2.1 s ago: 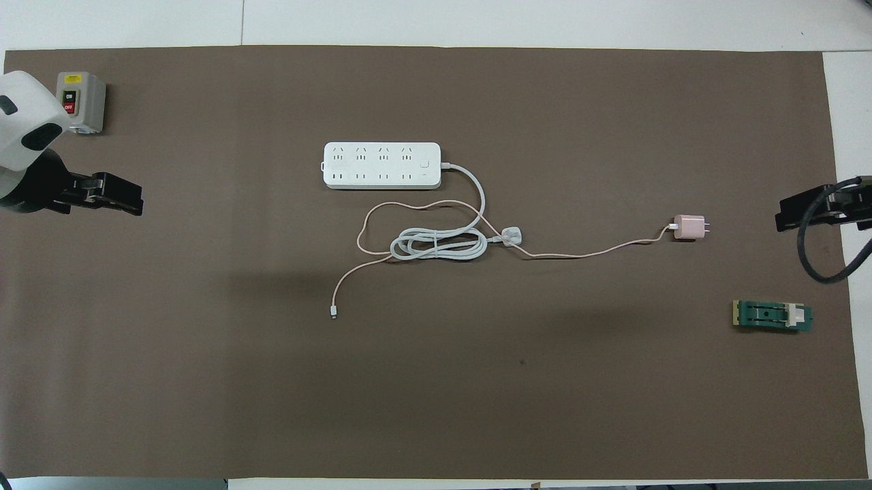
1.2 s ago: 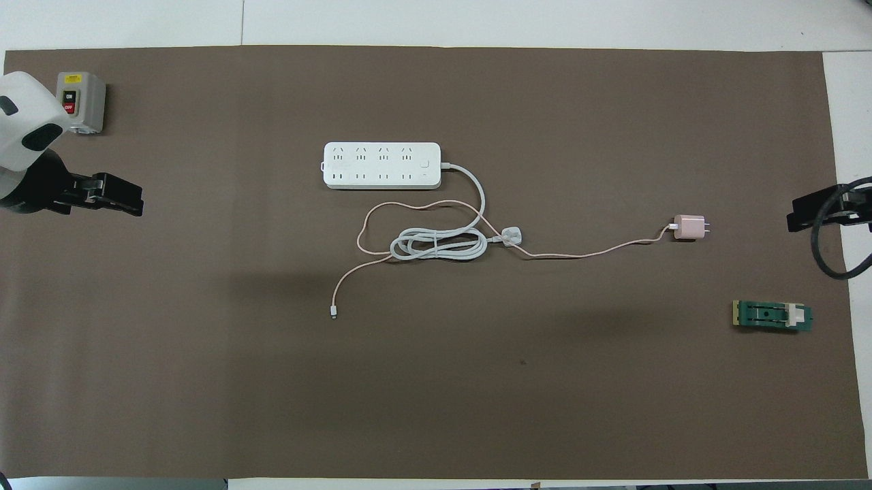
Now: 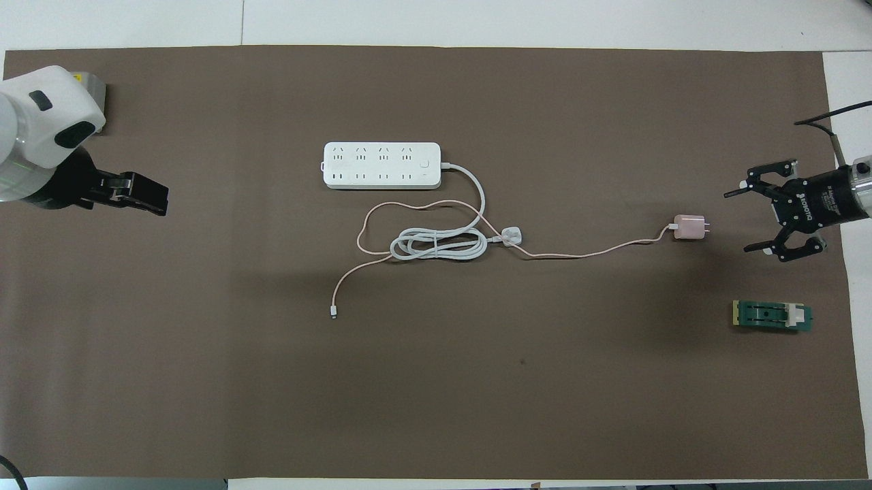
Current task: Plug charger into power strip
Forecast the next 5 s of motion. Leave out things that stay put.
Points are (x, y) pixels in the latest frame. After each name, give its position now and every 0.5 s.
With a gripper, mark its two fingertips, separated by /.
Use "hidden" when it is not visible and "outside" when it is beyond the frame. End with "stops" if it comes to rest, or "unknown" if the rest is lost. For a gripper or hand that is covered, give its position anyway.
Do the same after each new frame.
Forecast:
pink charger with cable: (689, 227) (689, 227) (689, 227) (687, 223) (680, 216) (627, 193) (552, 175) (478, 178) (433, 178) (392, 168) (387, 158)
robot's left gripper: (160, 206)/(91, 201) (194, 205)/(129, 197) (218, 209)/(156, 203) (292, 196)/(256, 207) (341, 161)/(329, 189) (367, 142)/(367, 157) (376, 144)/(381, 156) (374, 142)/(380, 162) stops
robot's right gripper: (745, 245)/(726, 196) (711, 239)/(702, 192) (695, 243)/(688, 198) (687, 234)/(683, 209) (684, 232)/(680, 208) (647, 203)/(641, 176) (553, 188)/(547, 160) (480, 193)/(475, 164) (417, 201)/(413, 171) (396, 184)/(393, 154) (386, 172)/(384, 143)

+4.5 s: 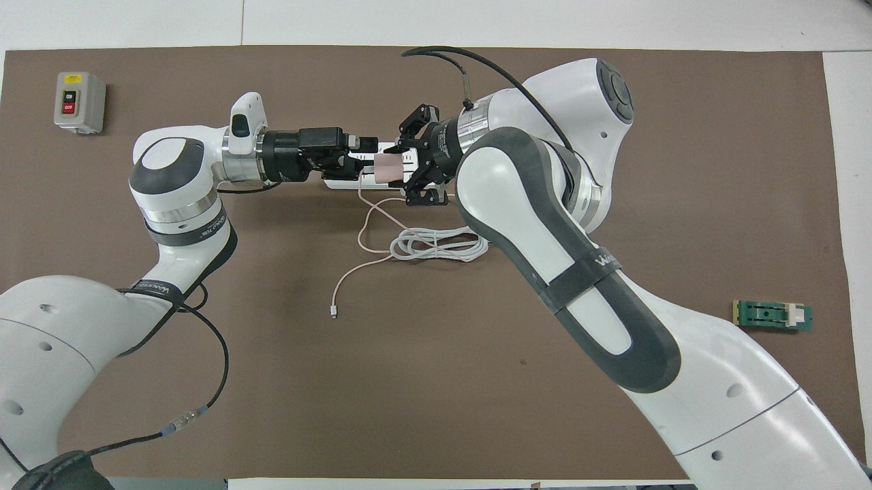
pink charger with cable: (388, 167) (387, 157) (386, 151) (385, 151) (381, 150) (373, 147) (355, 137) (306, 148) (245, 152) (191, 135) (154, 140)
robot's left gripper: (375, 143)/(381, 164) (375, 143)/(381, 163) (380, 145)/(385, 161) (380, 149)/(383, 157) (377, 151)/(378, 157) (365, 143)/(364, 147) (342, 135)/(339, 141) (295, 148)/(287, 154) (218, 161)/(203, 161) (194, 139)/(177, 137) (157, 138)/(138, 138)
robot's right gripper: (394, 183)/(391, 154) (386, 171)/(384, 142) (390, 167)/(388, 138) (390, 165)/(388, 136) (390, 170)/(388, 131) (423, 162)/(423, 106) (486, 144)/(484, 85) (574, 153)/(558, 93) (652, 173)/(614, 124) (740, 168)/(681, 150) (814, 187)/(743, 189)

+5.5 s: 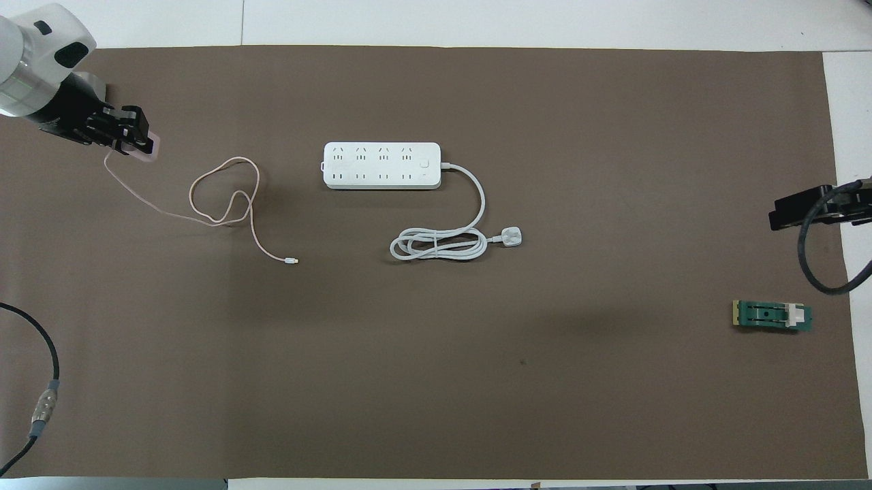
pink charger with cable: (144, 147) (116, 146) (151, 147) (228, 144) (281, 151) (319, 161) (337, 166) stops
robot's left gripper: (148, 147)/(129, 148) (118, 141)/(99, 151) (155, 140)/(141, 156) (230, 135)/(225, 153) (267, 135)/(271, 152) (315, 152)/(320, 168) (341, 163)/(346, 178) stops

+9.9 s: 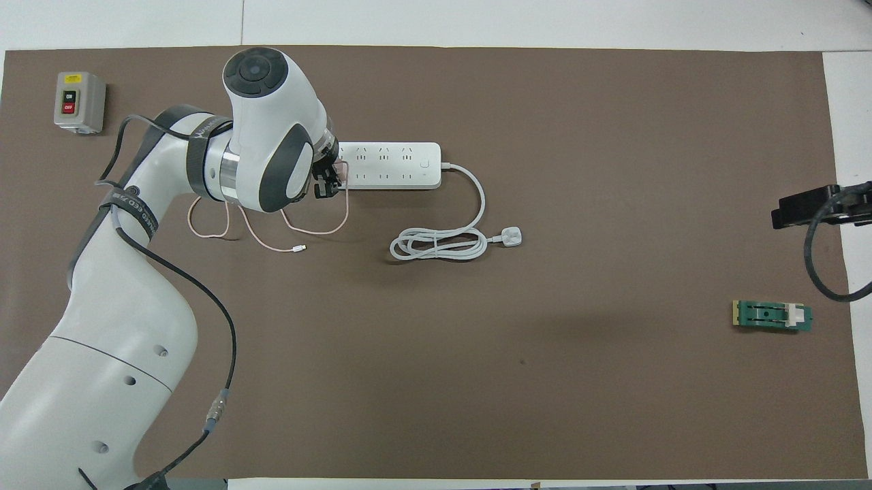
robot's left gripper: (333, 166)/(334, 182) (338, 166)/(339, 182) (338, 166)/(339, 182) (338, 166)/(338, 182) (338, 166)/(338, 182) (338, 166)/(338, 182) (336, 165)/(337, 181) (336, 165)/(337, 181) (336, 165)/(336, 181) (336, 165)/(337, 181) (320, 154)/(322, 180)

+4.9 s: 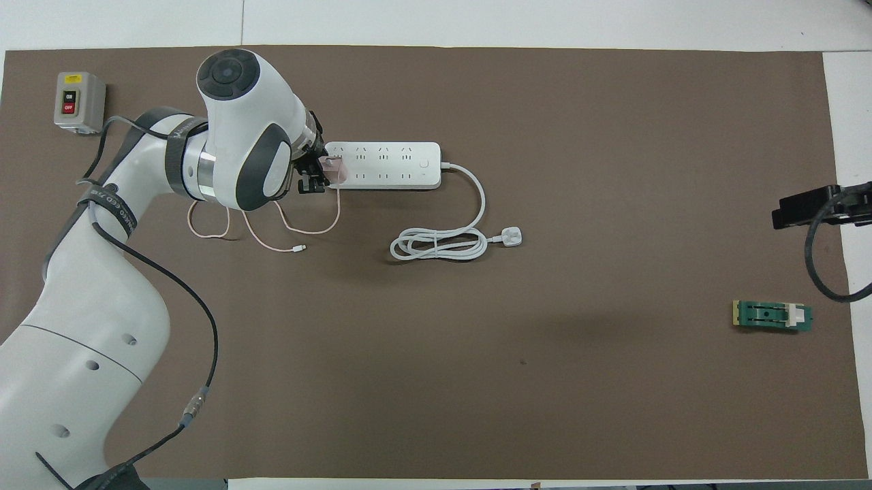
robot's left gripper: (321, 154)/(322, 180) (320, 152)/(321, 178) (296, 139)/(295, 168) (260, 108)/(231, 155) (224, 119)/(165, 147) (149, 163)/(80, 175) (110, 206)/(38, 213) (97, 215)/(23, 225) (92, 192)/(18, 205) (109, 201)/(34, 211) (124, 210)/(52, 218)

